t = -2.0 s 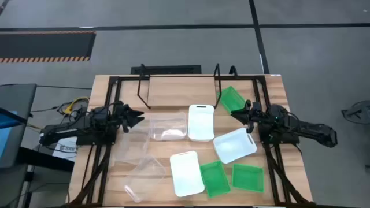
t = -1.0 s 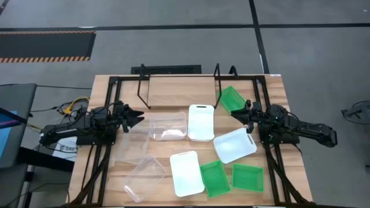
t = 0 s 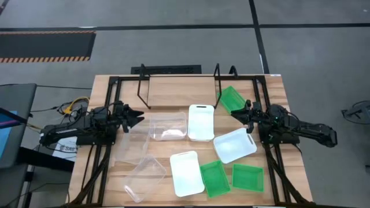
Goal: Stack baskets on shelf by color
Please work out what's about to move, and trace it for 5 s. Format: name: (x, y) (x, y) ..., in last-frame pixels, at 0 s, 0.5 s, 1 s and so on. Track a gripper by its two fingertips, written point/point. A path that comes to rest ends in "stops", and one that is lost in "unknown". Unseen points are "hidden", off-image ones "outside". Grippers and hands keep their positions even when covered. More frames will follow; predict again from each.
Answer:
white plastic basket: (201, 122) (201, 122) (201, 122) (201, 122) (201, 122) (201, 122) (201, 123) (199, 119) (191, 101) (183, 83) (175, 85)
robot's left gripper: (144, 113)/(144, 118) (144, 112)/(144, 117) (141, 106)/(141, 106) (141, 105)/(140, 104) (124, 93)/(117, 93) (128, 92)/(123, 93) (129, 93)/(125, 93) (130, 94)/(126, 94) (131, 94)/(127, 95) (130, 93)/(127, 94) (128, 89)/(126, 89)
robot's right gripper: (231, 115)/(231, 112) (231, 115)/(231, 112) (231, 114)/(231, 112) (232, 112)/(231, 111) (236, 96)/(237, 94) (217, 111)/(220, 110) (207, 124)/(213, 122) (208, 127)/(211, 127) (209, 120)/(210, 120) (192, 84)/(192, 84) (173, 84)/(173, 84)

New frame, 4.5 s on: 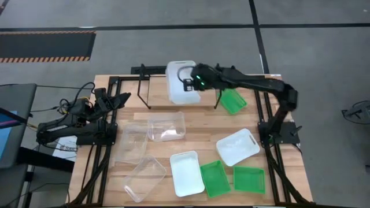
white plastic basket: (183, 83) (175, 85) (167, 87) (162, 89) (164, 92) (163, 91) (161, 90) (158, 88) stops
robot's right gripper: (192, 84)/(192, 84) (173, 84)/(173, 84) (174, 90)/(174, 90) (173, 88)/(176, 88) (172, 85)/(178, 84) (183, 93)/(186, 92) (175, 99)/(176, 98) (171, 105)/(172, 104) (200, 120)/(204, 116) (237, 148)/(247, 148) (243, 161)/(253, 162)

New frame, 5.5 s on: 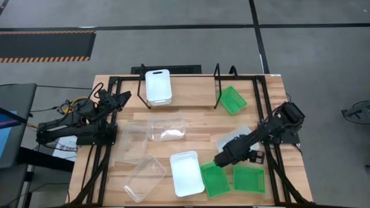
white plastic basket: (237, 144) (223, 128) (221, 128) (219, 131) (209, 120) (179, 88) (161, 77) (159, 80) (158, 84) (159, 87) (160, 88)
robot's right gripper: (242, 151)/(251, 153) (231, 138)/(240, 139) (222, 137)/(230, 140) (224, 140)/(225, 140) (220, 130)/(220, 130) (181, 84)/(182, 84) (168, 81)/(168, 81) (168, 84)/(168, 84) (169, 85)/(172, 85) (168, 83)/(175, 81) (188, 108)/(194, 102)

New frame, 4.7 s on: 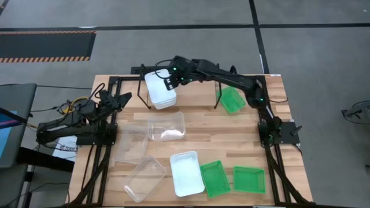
white plastic basket: (161, 91) (161, 91) (161, 91) (161, 91) (161, 91) (161, 91) (161, 91) (162, 92) (165, 93) (168, 94) (169, 94)
white plastic basket: (160, 88) (160, 88) (160, 88) (160, 88) (160, 88) (160, 88) (160, 88) (161, 89) (165, 90) (168, 91) (168, 91)
white plastic basket: (187, 173) (187, 173) (187, 173) (187, 173) (194, 174) (191, 139) (177, 88) (168, 77) (167, 82) (168, 85) (168, 87)
green mesh basket: (215, 179) (215, 179) (215, 179) (215, 179) (232, 174) stops
green mesh basket: (249, 180) (249, 180) (249, 180) (249, 180) (260, 179) stops
robot's left gripper: (132, 95)/(132, 93) (134, 99)/(134, 98) (136, 103)/(136, 102) (136, 104)/(136, 103) (136, 104)/(136, 103) (135, 102)/(135, 100) (132, 99)/(133, 97) (129, 95)/(130, 92) stops
robot's right gripper: (171, 83)/(178, 80) (191, 129)/(198, 123) (200, 163)/(208, 159) (194, 161)/(201, 157) (196, 156)/(197, 155) (193, 118)/(193, 118) (182, 72)/(182, 72) (170, 60)/(170, 60) (170, 69)/(170, 69) (172, 72)/(175, 71) (174, 71)/(178, 70)

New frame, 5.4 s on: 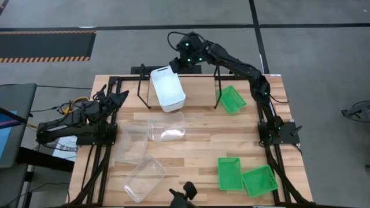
white plastic basket: (169, 94) (168, 93) (168, 93) (166, 93) (158, 90) (154, 88) stops
white plastic basket: (168, 91) (168, 91) (168, 91) (166, 91) (158, 88) (154, 86) stops
white plastic basket: (168, 87) (168, 87) (167, 87) (166, 87) (158, 85) (154, 83) stops
robot's left gripper: (128, 94)/(129, 91) (128, 94)/(129, 92) (128, 95)/(130, 92) (129, 96)/(130, 93) (129, 95)/(130, 93) (129, 96)/(130, 93) (129, 96)/(131, 94) (131, 99)/(133, 97) (132, 100)/(134, 98) stops
robot's right gripper: (171, 65)/(174, 63) (164, 71)/(167, 70) (179, 77)/(182, 75) (188, 101)/(191, 97) (170, 99)/(172, 96) (161, 98)/(163, 95) (178, 112)/(179, 108) (186, 127)/(189, 120) (175, 121)/(177, 115) (173, 118)/(172, 111) (177, 120)/(177, 117)

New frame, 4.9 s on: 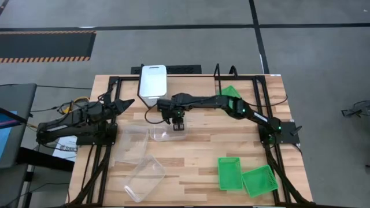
clear plastic basket: (168, 127) (176, 128) (183, 87) (191, 63) (188, 75) (185, 82) (182, 84) (179, 87) stops
robot's left gripper: (133, 102)/(134, 100) (133, 102)/(134, 100) (133, 102)/(134, 100) (133, 102)/(134, 100) (133, 102)/(135, 100) (133, 102)/(135, 101) (133, 102)/(135, 101) (133, 102)/(135, 101) (133, 102)/(135, 101) (126, 94)/(128, 92) (134, 88)/(134, 88)
robot's right gripper: (176, 121)/(176, 115) (187, 120)/(187, 120) (199, 93)/(199, 93) (203, 66)/(203, 66) (196, 85)/(196, 85) (194, 89)/(194, 89) (191, 91)/(192, 91) (189, 92)/(190, 92) (187, 92)/(192, 92) (185, 83)/(192, 82) (188, 79)/(193, 78)

